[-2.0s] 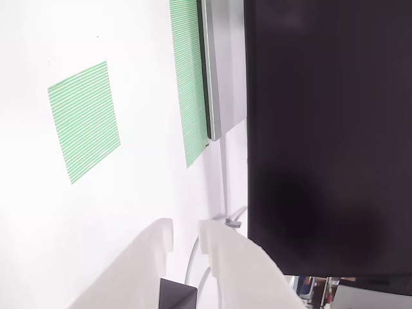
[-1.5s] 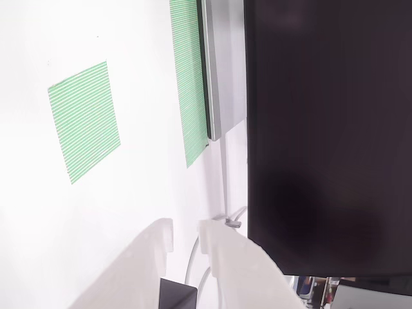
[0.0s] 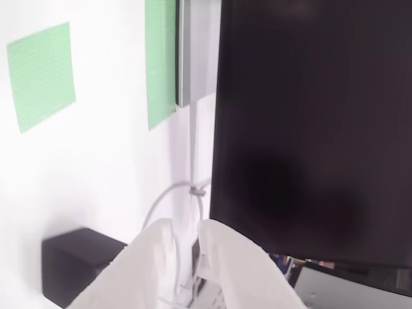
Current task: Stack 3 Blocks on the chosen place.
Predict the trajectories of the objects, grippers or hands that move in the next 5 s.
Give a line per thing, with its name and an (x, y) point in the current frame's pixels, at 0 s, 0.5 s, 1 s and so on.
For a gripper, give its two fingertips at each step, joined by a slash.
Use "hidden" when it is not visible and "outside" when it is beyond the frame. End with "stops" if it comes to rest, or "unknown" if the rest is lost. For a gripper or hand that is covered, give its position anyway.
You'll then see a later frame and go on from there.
black sharp-edged cube: hidden hidden (125, 72) (191, 149) (248, 211) (267, 212) (256, 219) stops
black rounded cube: (88, 274) (136, 133) (350, 147) (375, 237) (394, 308) hidden (411, 308) (370, 277) (262, 284) (179, 308) hidden
white gripper: (169, 220)/(202, 221) (169, 219)/(202, 220) (169, 218)/(202, 219) (169, 218)/(308, 221) (169, 218)/(393, 223) (169, 219)/(393, 224) (168, 218)/(358, 219) (167, 218)/(346, 217) stops

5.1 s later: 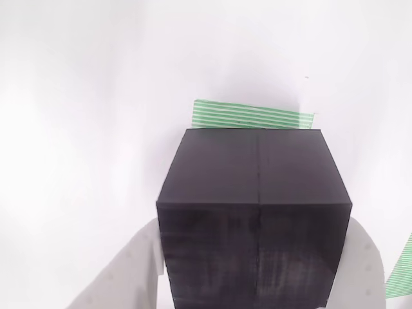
black sharp-edged cube: (254, 219) (254, 219) (250, 213) hidden hidden hidden hidden hidden hidden (230, 111) (227, 121)
black rounded cube: hidden hidden hidden hidden (303, 170) (274, 203) (254, 196) (253, 195) (253, 195) (253, 195) (256, 192)
white gripper: (167, 218)/(345, 216) (167, 218)/(345, 216) (169, 218)/(373, 220) (169, 218)/(374, 220) (169, 218)/(375, 220) (169, 218)/(375, 220) (167, 218)/(348, 217) (167, 218)/(344, 216) (167, 218)/(344, 216) (167, 218)/(344, 216) (168, 218)/(351, 217)

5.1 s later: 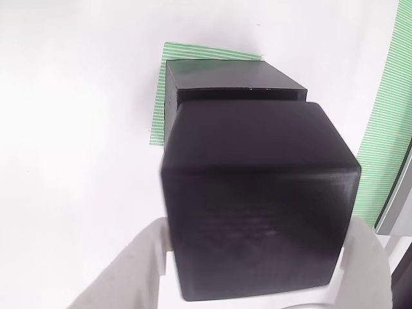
black sharp-edged cube: (227, 123) (217, 132) (182, 192) (128, 268) (88, 299) (63, 306) (58, 308) hidden hidden hidden hidden
black rounded cube: (256, 192) (240, 194) (203, 259) (160, 308) hidden hidden hidden hidden hidden hidden hidden
black rounded cube: hidden hidden hidden hidden (264, 51) (255, 108) (258, 140) (271, 159) (265, 188) (253, 210) (253, 221)
white gripper: (168, 218)/(353, 217) (169, 218)/(368, 219) (170, 218)/(368, 219) (170, 218)/(368, 219) (170, 218)/(368, 219) (170, 218)/(376, 220) (170, 218)/(388, 222) (170, 218)/(388, 222) (169, 218)/(388, 222) (168, 218)/(374, 220) (167, 218)/(353, 217)

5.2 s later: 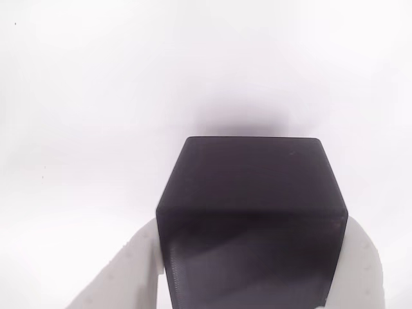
black sharp-edged cube: hidden (176, 301) (162, 257) (121, 177) (156, 89) (190, 0) hidden hidden hidden hidden hidden
black rounded cube: hidden hidden (173, 297) (141, 229) (186, 116) (230, 3) (269, 9) (288, 39) (277, 57) (266, 65) (269, 71)

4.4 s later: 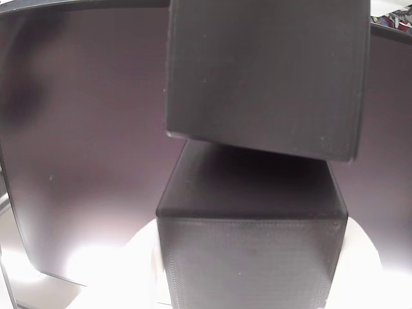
black sharp-edged cube: hidden hidden hidden hidden hidden hidden hidden hidden hidden (8, 138) (46, 141)
black rounded cube: (266, 64) (268, 70) (271, 75) (269, 48) (267, 22) (282, 0) (157, 0) (0, 0) (0, 77) (57, 131) (117, 153)
black rounded cube: (252, 225) (254, 226) (256, 226) (268, 200) (280, 174) (301, 144) (216, 97) (109, 48) (82, 113) (152, 145) (222, 157)
white gripper: (166, 218)/(344, 216) (167, 218)/(347, 217) (167, 219)/(350, 218) (168, 219)/(366, 220) (169, 219)/(383, 223) (169, 220)/(396, 225) (170, 220)/(306, 224) (170, 220)/(202, 221) stops

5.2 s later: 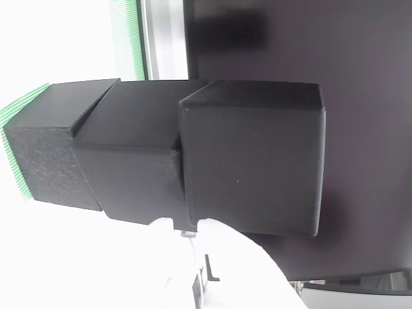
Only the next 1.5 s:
black sharp-edged cube: (71, 143) (125, 136) stops
black rounded cube: (142, 153) (203, 150) stops
black rounded cube: (251, 156) (317, 158) stops

